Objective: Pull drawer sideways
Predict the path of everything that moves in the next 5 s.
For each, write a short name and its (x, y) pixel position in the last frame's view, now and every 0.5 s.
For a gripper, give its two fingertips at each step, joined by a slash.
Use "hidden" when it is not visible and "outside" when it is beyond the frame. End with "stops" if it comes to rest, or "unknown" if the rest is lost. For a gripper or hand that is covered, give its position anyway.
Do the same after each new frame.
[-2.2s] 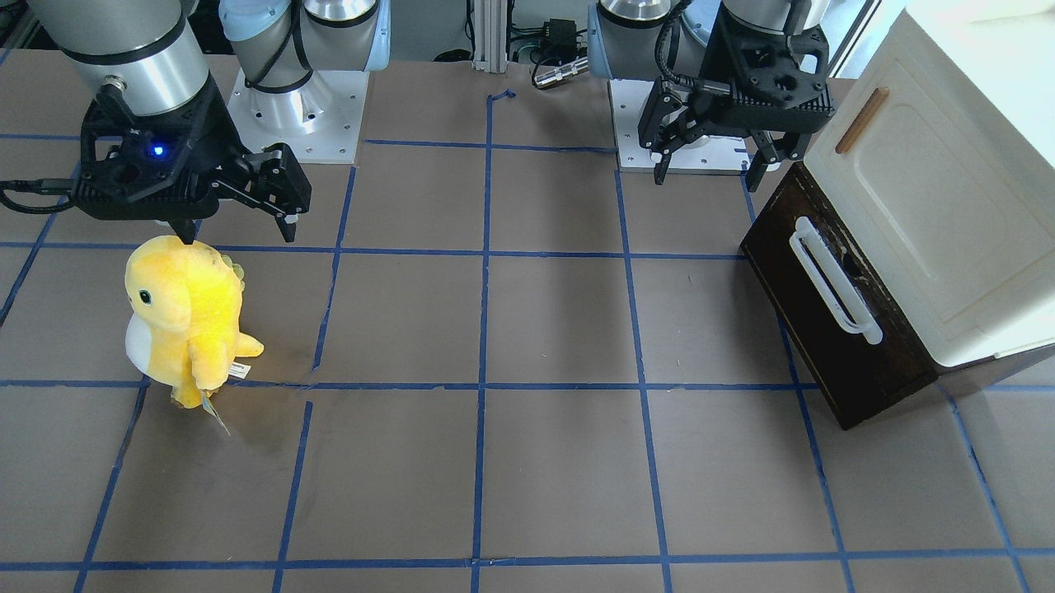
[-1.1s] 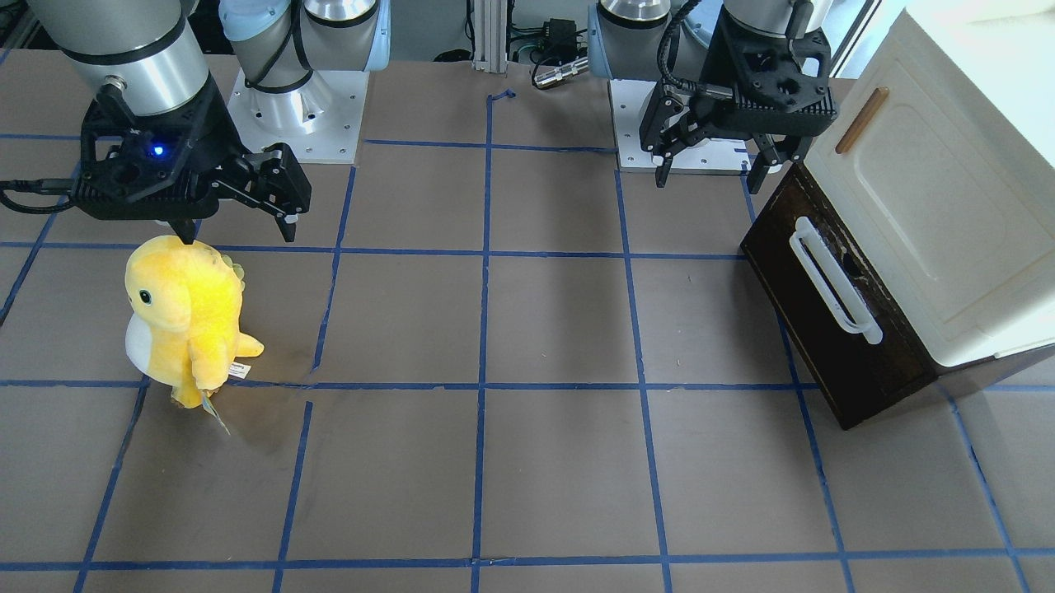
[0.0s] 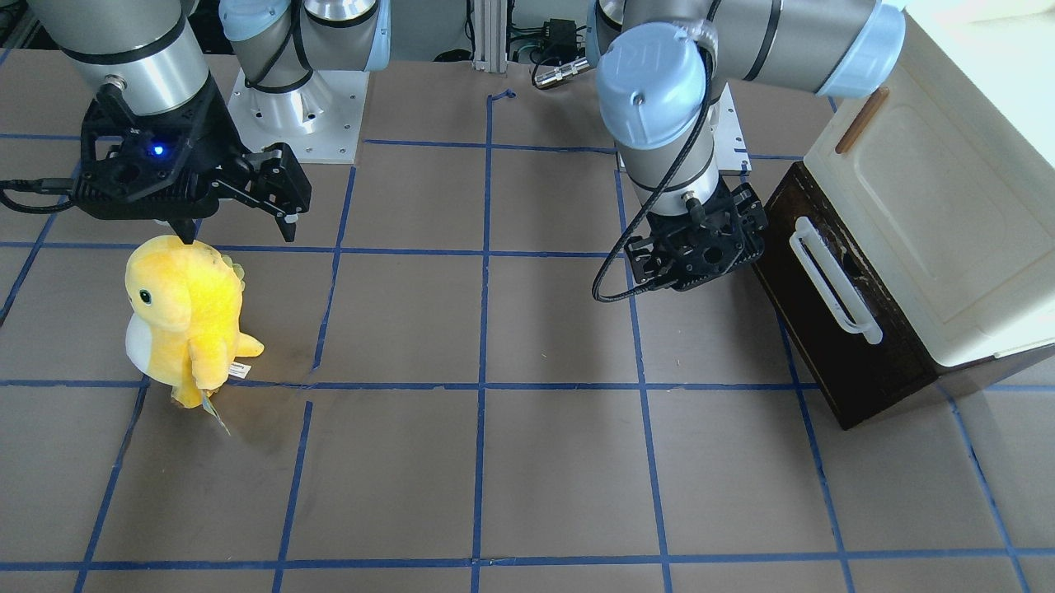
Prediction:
right gripper: (689, 247)/(763, 241) (721, 241)/(783, 248) (754, 234)/(802, 256) (786, 228)/(822, 263) (798, 232)/(832, 269) (808, 238)/(843, 275) (818, 243)/(853, 281) (822, 246)/(855, 283) stops

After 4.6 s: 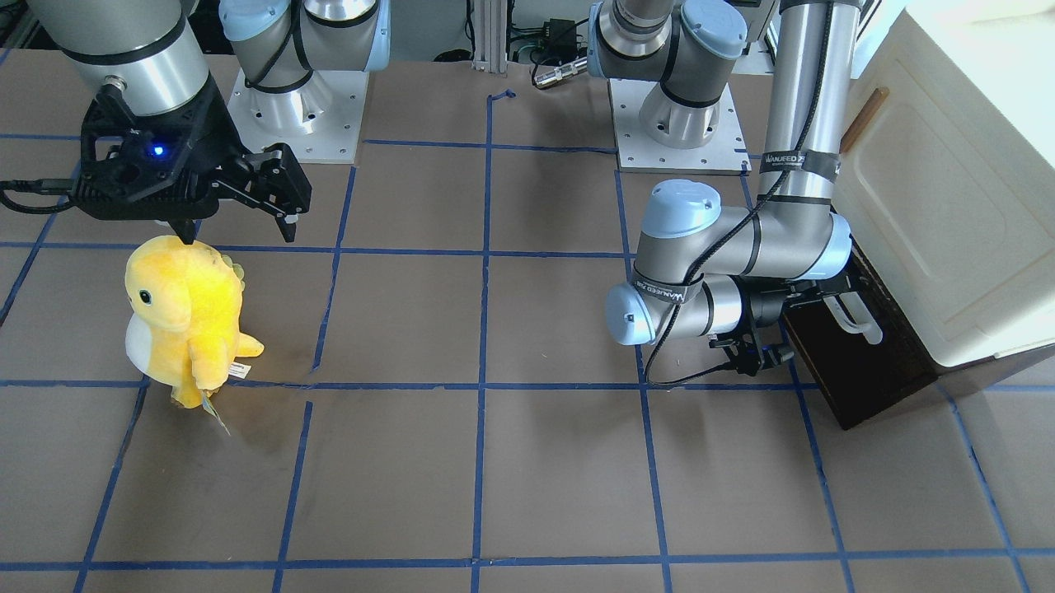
dark wooden drawer with white handle: (874, 285) (874, 285) (874, 285) (874, 285) (874, 285) (874, 285) (872, 285) (869, 287) (866, 288) (860, 289) (852, 291)
right gripper: (828, 250)/(859, 287) (828, 251)/(859, 287) (829, 252)/(859, 288) (830, 256)/(857, 289) (831, 264)/(852, 292) (832, 272)/(848, 294) (831, 278)/(844, 296) (827, 280)/(839, 298) (823, 282)/(835, 300) (816, 285)/(827, 303) (803, 288)/(815, 306)

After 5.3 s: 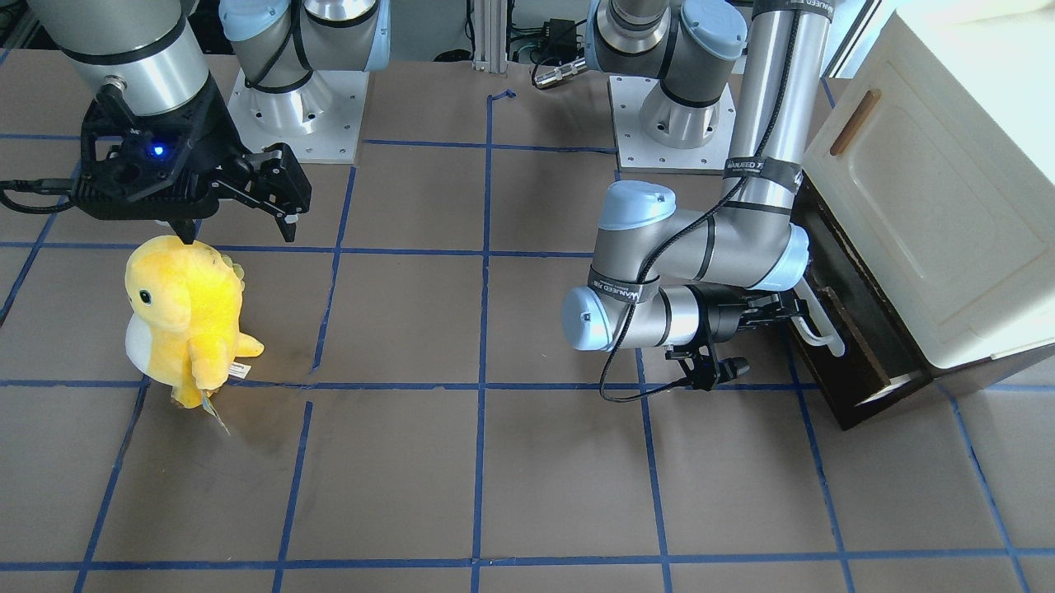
dark wooden drawer with white handle: (847, 292) (839, 294) (832, 295) (827, 297) (822, 298) stops
right gripper: (796, 290)/(808, 308) (786, 293)/(798, 311) (777, 295)/(789, 313) (771, 297)/(782, 315) (764, 296)/(777, 316) (755, 280)/(778, 316) (754, 266)/(783, 306) (739, 255)/(781, 289) (698, 243)/(767, 253) (666, 209)/(762, 208) (669, 198)/(767, 202)

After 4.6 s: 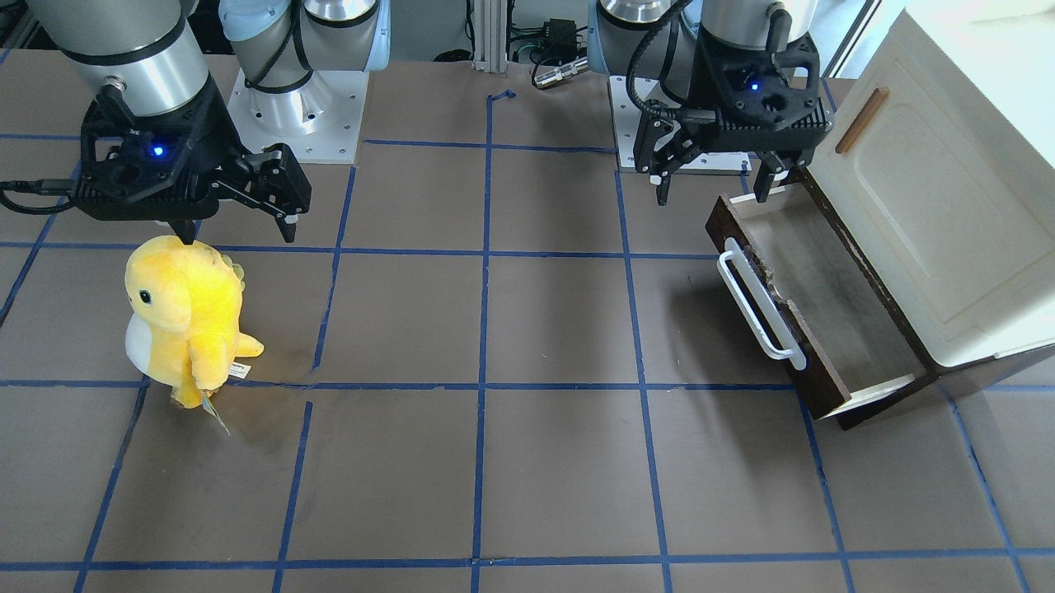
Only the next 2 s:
right gripper: (661, 204)/(762, 201) (670, 197)/(768, 202) (679, 191)/(775, 202) stops

